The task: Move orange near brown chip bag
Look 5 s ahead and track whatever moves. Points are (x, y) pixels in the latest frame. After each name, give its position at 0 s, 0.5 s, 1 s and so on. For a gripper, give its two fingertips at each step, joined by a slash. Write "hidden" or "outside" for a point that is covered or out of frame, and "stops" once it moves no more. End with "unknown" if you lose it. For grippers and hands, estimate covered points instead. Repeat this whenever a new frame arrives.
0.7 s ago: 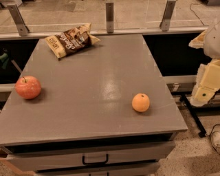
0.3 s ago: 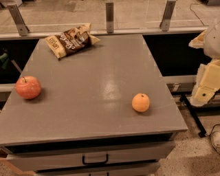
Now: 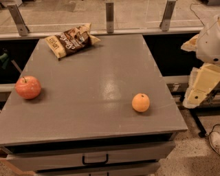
orange: (141, 102) (141, 102) (141, 102) (141, 102) (141, 102) (142, 100) (148, 85) (148, 80) (138, 73) (121, 66) (107, 57)
robot gripper: (181, 47)/(187, 105) (167, 60)/(174, 113) (156, 71)/(163, 121) (147, 81)/(153, 123) (139, 92)/(142, 117) (139, 93)/(142, 111) (145, 77)/(147, 95) (145, 73)/(147, 90) (135, 66)/(136, 82) (119, 60)/(120, 74) (106, 53)/(105, 65)

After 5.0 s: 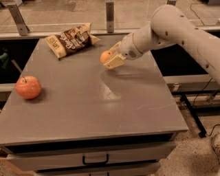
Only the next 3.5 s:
orange: (107, 57) (100, 49) (96, 46) (94, 45) (92, 46) (92, 48) (91, 49) (90, 50)
robot gripper: (106, 53)/(105, 65) (99, 45)/(98, 56) (96, 42)/(94, 53) (94, 41)/(92, 52) (92, 42)/(90, 53) (98, 33)/(88, 59) (111, 26)/(100, 58) (122, 21)/(111, 55)

